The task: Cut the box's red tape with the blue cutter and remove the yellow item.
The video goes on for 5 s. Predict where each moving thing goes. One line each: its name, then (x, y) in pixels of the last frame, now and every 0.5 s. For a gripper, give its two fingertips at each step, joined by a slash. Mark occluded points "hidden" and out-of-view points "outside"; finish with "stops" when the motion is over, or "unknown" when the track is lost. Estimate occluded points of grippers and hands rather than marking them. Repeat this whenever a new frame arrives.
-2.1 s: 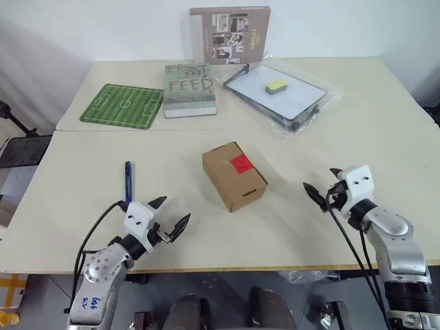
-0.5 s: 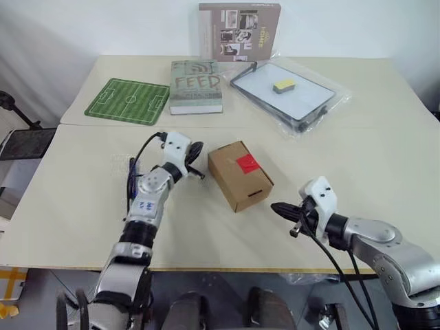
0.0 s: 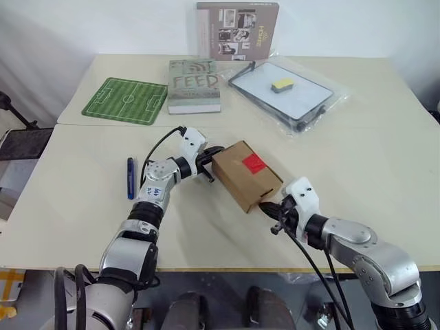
cardboard box with red tape: (247, 176) (259, 196) (265, 203) stops
blue cutter: (131, 178) (132, 177) (133, 177) (129, 177) (127, 178) (128, 178) (128, 177) (128, 177) (129, 177) (129, 177) (160, 206)
left gripper: (222, 146)/(225, 148) (230, 171)/(232, 173) (230, 182)/(231, 186) (216, 177)/(218, 181) (170, 173)/(182, 178) (127, 178)/(146, 180) (109, 188)/(139, 188) (113, 187)/(134, 187) (120, 186)/(131, 187) (126, 185)/(130, 187) (151, 211)/(153, 215)
right gripper: (258, 205)/(261, 203) (280, 224)/(283, 221) (289, 232)/(291, 229) (320, 225)/(322, 222) (305, 195)/(313, 179) (275, 178)/(286, 154) (263, 172)/(275, 145) (263, 175)/(276, 147) (263, 175)/(276, 148) (264, 175)/(276, 148) (252, 181)/(261, 148)

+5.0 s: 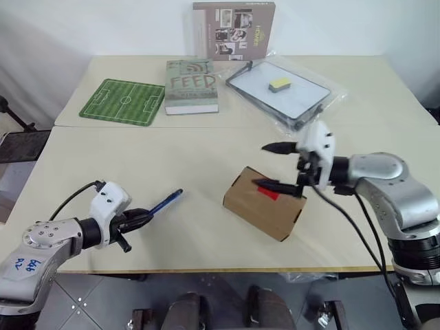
blue cutter: (160, 206) (169, 223) (175, 233) (180, 238) (182, 237) (181, 236) (182, 229) (191, 201) (200, 183) (201, 175) (206, 166)
left gripper: (151, 211)/(153, 215) (159, 225)/(162, 230) (167, 234)/(170, 239) (172, 239)/(175, 244) (174, 238)/(176, 243) (175, 236)/(178, 240) (177, 229)/(179, 234) (181, 204)/(184, 208) (192, 183)/(196, 189) (192, 175)/(197, 183) (178, 171)/(191, 185)
right gripper: (252, 181)/(261, 148) (226, 210)/(229, 185) (208, 223)/(208, 210) (202, 228)/(200, 222) (207, 226)/(205, 220) (196, 229)/(194, 225) (192, 222)/(191, 216) (206, 185)/(208, 175) (206, 176)/(209, 172) (208, 172)/(210, 169) (211, 163)/(213, 160)

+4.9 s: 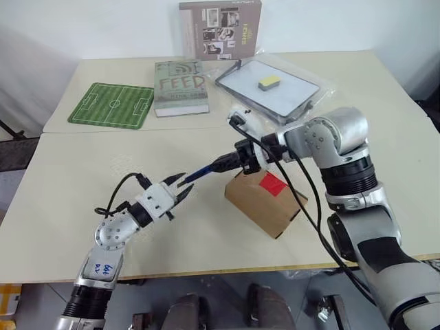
cardboard box with red tape: (266, 199) (267, 199) (270, 199) (272, 199) (275, 199) (275, 199) (277, 199) (280, 202) (282, 204) stops
blue cutter: (204, 172) (221, 146) (251, 140) (279, 154) (303, 165) (305, 168) (307, 175) (312, 178) (317, 184) (328, 195) (342, 198)
left gripper: (186, 173)/(194, 184) (178, 174)/(200, 194) (213, 185)/(229, 202) (243, 183)/(250, 192) (268, 182)/(269, 185) (269, 183)/(269, 186) (270, 184)/(271, 186) (273, 184)/(274, 186) (275, 184)/(276, 187) stops
right gripper: (210, 168)/(212, 165) (227, 146)/(228, 143) (257, 141)/(259, 138) (284, 156)/(286, 152) (307, 168)/(309, 164) (308, 173)/(311, 167) (311, 179)/(315, 173) (317, 180)/(320, 174) (323, 186)/(326, 181) (336, 197)/(339, 191) (353, 200)/(357, 195)

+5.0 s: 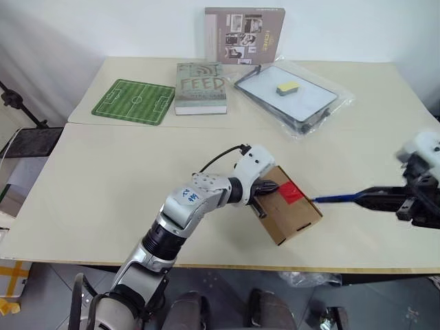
cardboard box with red tape: (284, 205) (284, 205) (280, 201) (277, 199) (275, 198) (263, 197) (249, 197) (248, 202) stops
blue cutter: (342, 198) (359, 173) (344, 182) (340, 189) (338, 194) (332, 189) stops
left gripper: (278, 184)/(278, 187) (279, 185)/(280, 188) (276, 181)/(277, 184) (251, 183)/(252, 186) (238, 188)/(239, 190) (239, 188)/(241, 191) (228, 189)/(229, 191) (225, 199)/(226, 202) (230, 187)/(230, 190) (249, 174)/(250, 177) (253, 187)/(253, 190)
right gripper: (353, 200)/(357, 195) (369, 179)/(372, 174) (353, 191)/(357, 187) (324, 180)/(329, 175) (299, 178)/(301, 176) (284, 198)/(285, 195) (270, 206)/(271, 203) (269, 211)/(270, 208) (276, 199)/(281, 194) (277, 187)/(293, 176) (270, 202)/(291, 185)

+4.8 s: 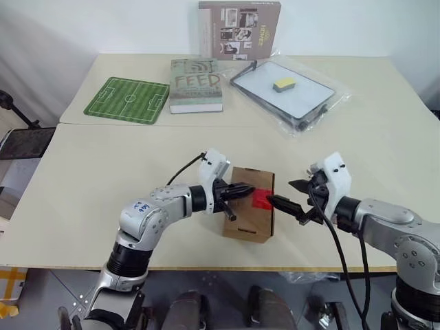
cardboard box with red tape: (249, 204) (251, 205) (256, 206) (255, 206) (252, 206) (252, 206) (251, 206) (255, 204) (267, 196) (279, 188) (277, 186)
blue cutter: (332, 188) (332, 188) (332, 188) (329, 188) (323, 187) (323, 187) (324, 187) (327, 188) (333, 191) (339, 194) (335, 192)
left gripper: (254, 186)/(254, 189) (251, 188)/(252, 190) (250, 188)/(251, 191) (249, 189)/(249, 192) (248, 191)/(249, 194) (249, 191)/(249, 194) (249, 192)/(250, 194) (250, 191)/(250, 193) (247, 188)/(248, 190) (245, 185)/(245, 188) (249, 155)/(250, 158)
right gripper: (266, 197)/(288, 182) (275, 209)/(296, 190) (282, 223)/(301, 202) (283, 209)/(292, 199) (280, 194)/(282, 192) (277, 195)/(278, 193) (273, 197)/(274, 195) (274, 195)/(275, 193) (282, 180)/(283, 178) (290, 165)/(291, 163) (286, 160)/(287, 158)

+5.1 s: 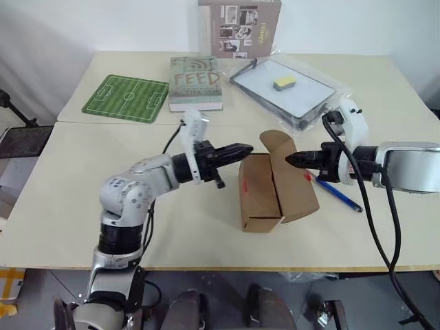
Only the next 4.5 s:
cardboard box with red tape: (276, 186) (275, 186) (279, 191) (276, 194) (274, 197) (272, 198) (269, 199) (260, 204) (263, 201) (268, 191)
yellow and white plush toy: hidden hidden hidden hidden hidden hidden (238, 201) (232, 201) (258, 197) (260, 188)
left gripper: (252, 146)/(253, 149) (258, 168)/(259, 171) (228, 195)/(228, 197) (244, 176)/(244, 179) (261, 158)/(261, 162) (244, 175)/(244, 179) (231, 187)/(231, 191) (218, 196)/(217, 199) (214, 200)/(214, 204) (221, 153)/(221, 157)
right gripper: (285, 160)/(286, 157) (285, 159)/(286, 157) (297, 165)/(298, 163) (294, 167)/(295, 165) (290, 170)/(291, 167) (290, 171)/(291, 168) (290, 171)/(291, 168) (292, 184)/(294, 181) (289, 189)/(291, 186) (292, 172)/(294, 169)

